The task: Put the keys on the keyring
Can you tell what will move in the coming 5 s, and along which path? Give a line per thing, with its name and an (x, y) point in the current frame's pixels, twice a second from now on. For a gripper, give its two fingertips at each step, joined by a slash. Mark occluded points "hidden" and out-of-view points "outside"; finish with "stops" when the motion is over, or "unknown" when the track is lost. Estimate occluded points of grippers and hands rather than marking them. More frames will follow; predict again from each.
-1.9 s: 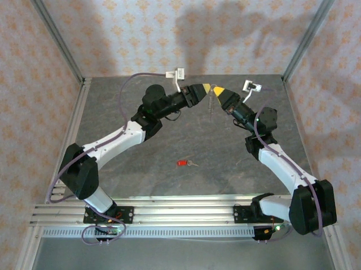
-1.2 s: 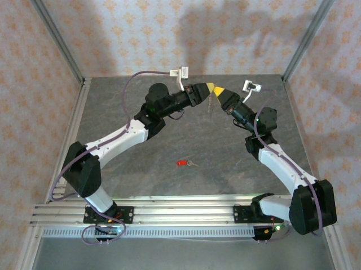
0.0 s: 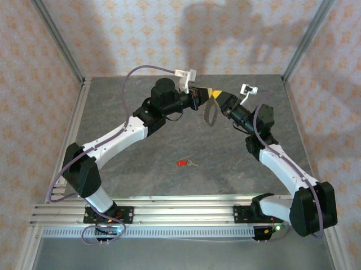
metal plate with keyrings: (210, 111) (202, 109) (212, 106) (216, 109) (215, 112) (203, 112) (182, 112) (179, 114) (179, 115) (177, 115) (176, 113)
robot's left gripper: (211, 90)/(211, 90) (206, 88)/(206, 88) (210, 83)/(210, 83) (214, 89)/(214, 89) (213, 92)/(213, 92) (206, 91)/(206, 91) (180, 94)/(180, 94) (173, 94)/(173, 94) stops
robot's right gripper: (214, 92)/(215, 94) (232, 106)/(238, 111) (227, 125)/(234, 131) (224, 128)/(231, 134) (223, 128)/(230, 134) (215, 133)/(222, 137) (195, 150)/(201, 151) (187, 152)/(193, 151) (186, 157)/(191, 156) (185, 159)/(189, 158) (186, 160)/(189, 159)

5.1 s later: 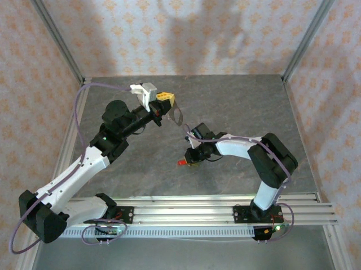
metal plate with keyrings: (175, 113) (177, 114) (176, 113) (175, 114) (176, 115) (176, 115) (176, 114) (176, 114) (181, 115) (192, 115) (200, 119)
key with red tag: (187, 163) (192, 158) (198, 154) (199, 153) (199, 154) (199, 153) (202, 145) (207, 129) (211, 118) (212, 110) (214, 105)
robot's left gripper: (173, 95)/(173, 95) (173, 95)/(173, 95) (173, 95)/(173, 95) (173, 95)/(173, 95) (173, 95)/(173, 95) (173, 95)/(173, 95) (173, 95)/(173, 95) (173, 95)/(173, 95) (179, 95)/(179, 95) (192, 96)/(192, 96) (200, 100)/(200, 100)
robot's right gripper: (187, 160)/(189, 159) (195, 154)/(195, 154) (203, 148)/(203, 148) (203, 150)/(204, 150) (204, 153)/(206, 153) (204, 152)/(205, 152) (206, 147)/(206, 147) (212, 129)/(212, 129) (215, 113)/(215, 113) (218, 104)/(218, 104) (220, 98)/(220, 98)

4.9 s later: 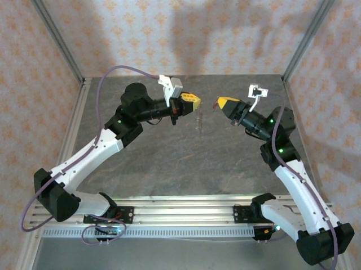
metal plate with keyrings: (200, 119) (199, 118) (199, 118) (201, 118) (202, 117) (201, 117) (199, 116) (201, 114) (202, 113) (203, 111) (204, 108)
key with red tag: (215, 105) (210, 105) (205, 106) (206, 106) (206, 107) (205, 106) (203, 108) (204, 106) (205, 104) (207, 100) (208, 97)
robot's left gripper: (199, 99)/(199, 99) (202, 100)/(202, 100) (203, 99)/(203, 99) (204, 99)/(204, 99) (204, 99)/(204, 99) (204, 99)/(204, 99) (203, 97)/(203, 97) (203, 97)/(203, 97) (202, 91)/(202, 91) (206, 91)/(206, 91) (204, 88)/(204, 88)
robot's right gripper: (220, 99)/(220, 99) (214, 100)/(214, 100) (209, 101)/(209, 101) (209, 100)/(209, 100) (210, 99)/(210, 99) (211, 101)/(211, 101) (206, 103)/(206, 103) (208, 104)/(208, 104) (217, 101)/(219, 101) (221, 90)/(224, 92) (221, 84)/(223, 86)

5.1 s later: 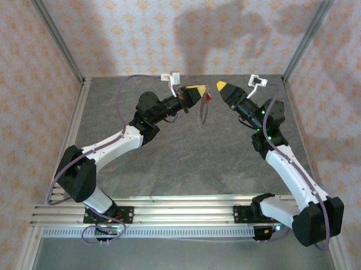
robot's left gripper: (204, 87)/(204, 87) (204, 86)/(204, 86) (204, 86)/(204, 86) (204, 87)/(204, 87) (204, 87)/(204, 87) (204, 87)/(204, 87) (201, 88)/(202, 88) (186, 74)/(192, 76) (195, 84)/(198, 86) (203, 89)/(205, 91) (201, 89)/(204, 91)
robot's right gripper: (219, 83)/(221, 85) (215, 83)/(216, 85) (208, 85)/(209, 86) (208, 88)/(208, 89) (208, 91)/(208, 92) (207, 89)/(207, 90) (206, 91)/(206, 91) (212, 88)/(212, 88) (207, 93)/(207, 93) stops

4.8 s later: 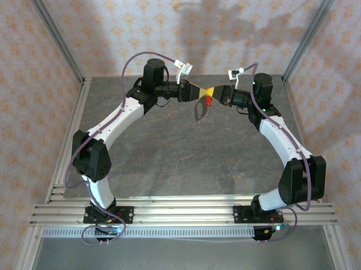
key with red tag: (209, 100) (209, 99) (209, 98) (209, 98) (209, 98) (211, 96) (210, 95) (210, 93) stops
robot's left gripper: (203, 90)/(205, 92) (198, 86)/(201, 88) (204, 88)/(206, 89) (205, 89)/(205, 89) (205, 89)/(205, 89) (206, 87)/(206, 87) (206, 85)/(206, 85) stops
robot's right gripper: (207, 92)/(207, 92) (207, 91)/(207, 91) (207, 90)/(207, 90) (208, 89)/(208, 89) (209, 90)/(209, 90) (209, 87)/(210, 88) (212, 91)/(213, 92) (213, 90)/(214, 91) (209, 92)/(209, 92) (207, 94)/(207, 94) (206, 99)/(206, 99)

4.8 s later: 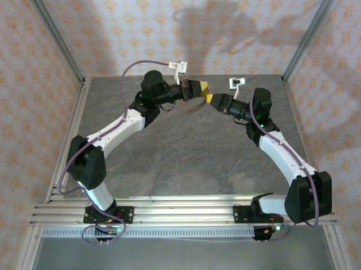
metal plate with keyrings: (195, 102) (200, 105) (205, 107) (203, 104) (201, 100) (203, 99) (200, 96) (198, 94) (199, 97) (203, 99) (208, 101)
key with red tag: (206, 92) (209, 94) (212, 97) (210, 95) (209, 93) (208, 92) (207, 89) (206, 86) (206, 87) (208, 88) (211, 91)
robot's left gripper: (206, 83)/(206, 83) (206, 82)/(206, 82) (207, 86)/(207, 86) (205, 82)/(205, 82) (206, 82)/(206, 82) (206, 82)/(206, 82) (204, 82)/(206, 82) (185, 66)/(191, 66) (197, 74)/(200, 75) (206, 81)/(208, 83) (208, 84)/(208, 84)
robot's right gripper: (206, 98)/(206, 98) (215, 98)/(217, 99) (227, 81)/(228, 84) (217, 78)/(218, 81) (212, 79)/(213, 82) (209, 81)/(210, 82) (209, 82)/(209, 82) (211, 79)/(211, 79) (208, 80)/(208, 80) (208, 81)/(208, 81) (210, 83)/(210, 83)

